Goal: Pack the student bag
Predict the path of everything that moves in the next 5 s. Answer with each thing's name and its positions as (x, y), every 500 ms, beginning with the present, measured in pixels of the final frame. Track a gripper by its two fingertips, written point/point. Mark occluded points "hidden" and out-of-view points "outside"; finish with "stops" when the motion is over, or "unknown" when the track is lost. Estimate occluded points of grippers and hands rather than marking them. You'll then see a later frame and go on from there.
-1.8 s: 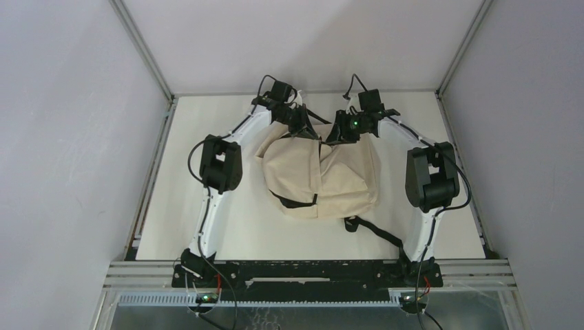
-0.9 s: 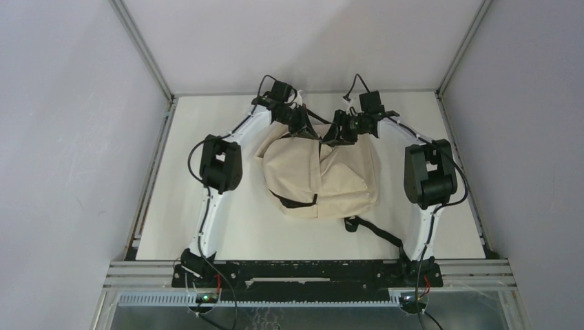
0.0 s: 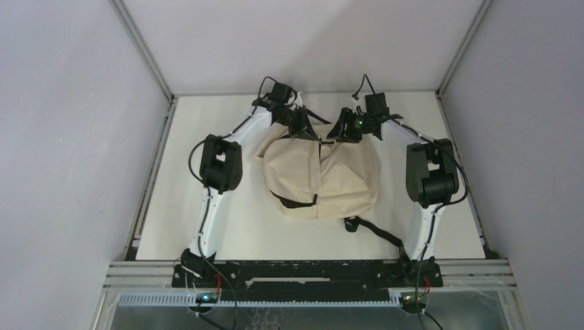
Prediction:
beige backpack: (320, 171) (320, 172) (320, 172) (320, 173) (320, 173) (321, 175) (322, 177) (321, 179) (320, 181) (313, 174) (307, 168)
robot's left gripper: (318, 140)/(318, 140) (318, 140)/(318, 140) (319, 140)/(319, 140) (320, 141)/(320, 141) (320, 141)/(320, 141) (322, 142)/(322, 142) (320, 144)/(320, 144) (319, 144)/(319, 144) (319, 144)/(319, 144) (310, 138)/(310, 138) (302, 128)/(302, 128)
robot's right gripper: (327, 137)/(336, 140) (323, 139)/(331, 143) (322, 145)/(327, 146) (326, 150)/(327, 150) (325, 152)/(325, 152) (323, 159)/(323, 159) (323, 161)/(323, 161) (322, 162)/(322, 162) (323, 163)/(323, 163) (317, 186)/(317, 186) (319, 175)/(323, 175)

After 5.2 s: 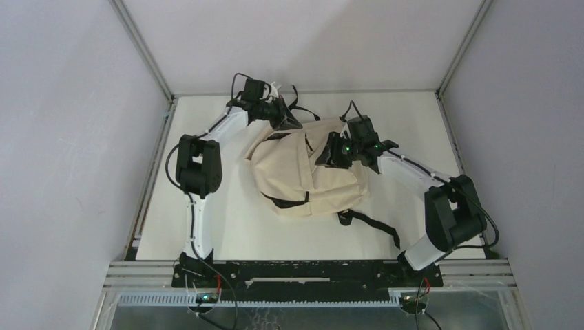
robot's left gripper: (302, 127)/(302, 127) (296, 130)/(308, 122) (300, 141)/(307, 137) (304, 138)/(304, 138) (305, 138)/(305, 138) (305, 138)/(305, 138) (303, 139)/(310, 135) (305, 133)/(310, 132) (306, 143)/(309, 143) stops
robot's right gripper: (316, 163)/(325, 165) (308, 142)/(317, 145) (308, 144)/(313, 146) (305, 145)/(311, 147) (306, 148)/(307, 148) (312, 146)/(312, 146) (312, 151)/(312, 151) stops

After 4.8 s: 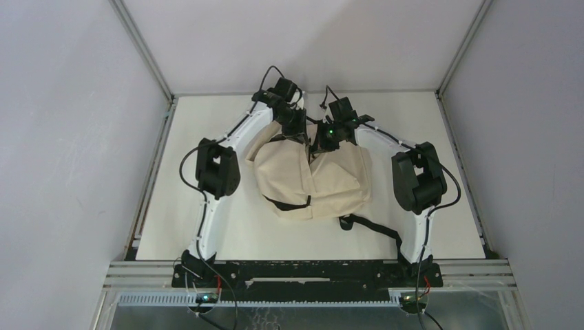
beige backpack: (310, 170) (310, 170) (308, 170) (305, 170) (302, 166) (300, 165) (304, 160) (306, 160) stops
robot's left gripper: (305, 143)/(308, 143) (305, 143)/(305, 143) (310, 141)/(310, 141) (297, 140)/(297, 140) (295, 136)/(295, 136) (293, 136)/(293, 136) (288, 142)/(292, 140) (258, 130)/(281, 125) (245, 172)/(268, 168) (255, 179)/(269, 176) (250, 170)/(266, 164)
robot's right gripper: (312, 152)/(312, 152) (312, 152)/(312, 152) (310, 158)/(310, 158) (307, 168)/(307, 168) (312, 186)/(312, 186) (317, 193)/(317, 193) (348, 164)/(350, 165) (344, 157)/(362, 160) (325, 200)/(341, 204) (323, 196)/(323, 196) (328, 166)/(328, 166)

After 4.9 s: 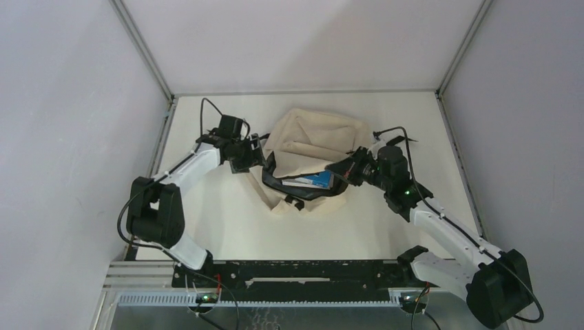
beige backpack: (310, 160) (312, 163) (314, 164) (312, 163) (299, 159) stops
robot's left gripper: (250, 170)/(266, 165) (253, 172)/(269, 166) (258, 177)/(275, 173) (264, 175)/(267, 174) (257, 149)/(262, 148) (239, 138)/(255, 134) (284, 180)/(298, 181) (282, 180)/(296, 179) (282, 180)/(296, 179) (266, 179)/(280, 176) (294, 189)/(309, 195)
robot's right gripper: (327, 168)/(327, 168) (343, 149)/(343, 149) (345, 140)/(345, 140) (345, 138)/(345, 138) (313, 149)/(313, 149) (302, 162)/(314, 163) (327, 178)/(336, 179) (318, 181)/(324, 181) (317, 184)/(317, 184) (278, 190)/(278, 190) (332, 181)/(337, 184)

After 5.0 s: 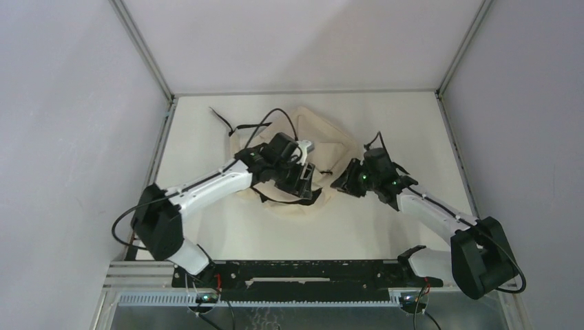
robot's left gripper: (296, 190)/(310, 196) (309, 186)/(318, 194) (310, 187)/(316, 194) (312, 191)/(317, 197) (312, 192)/(312, 192) (316, 194)/(316, 194) (312, 194)/(312, 194) (311, 196)/(311, 196) (308, 201)/(308, 201) (295, 203)/(295, 203) (294, 203)/(294, 203)
robot's right gripper: (332, 185)/(337, 188) (331, 192)/(336, 197) (329, 191)/(335, 196) (328, 191)/(333, 196) (328, 191)/(333, 196) (324, 191)/(331, 198) (321, 191)/(328, 198) (319, 187)/(326, 193) (316, 189)/(316, 189) (326, 184)/(326, 184) (309, 185)/(320, 193)

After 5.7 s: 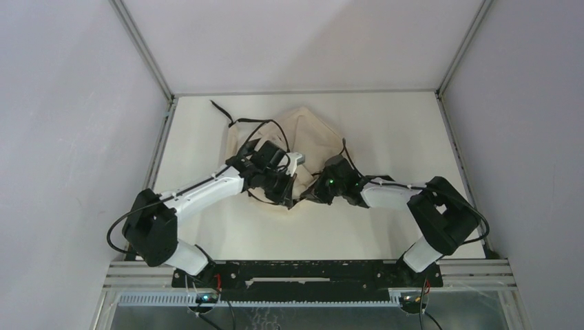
beige backpack: (287, 159) (302, 156) (319, 153) (316, 153) (316, 153) (316, 153) (316, 153) (316, 153) (322, 156) (329, 159) (336, 162)
robot's left gripper: (291, 205)/(291, 205) (286, 199)/(286, 199) (286, 194)/(286, 194) (306, 202)/(325, 218) (317, 207)/(333, 225) (326, 200)/(340, 214) (328, 199)/(329, 199) (334, 196)/(334, 196) (327, 204)/(327, 204) (303, 186)/(303, 186) (308, 203)/(308, 203)
robot's right gripper: (304, 195)/(304, 195) (334, 185)/(334, 185) (353, 164)/(365, 171) (356, 183)/(367, 193) (369, 177)/(379, 189) (374, 179)/(384, 190) (371, 179)/(380, 191) (345, 182)/(354, 195) (351, 185)/(351, 185) (378, 178)/(378, 178) (377, 155)/(392, 170)

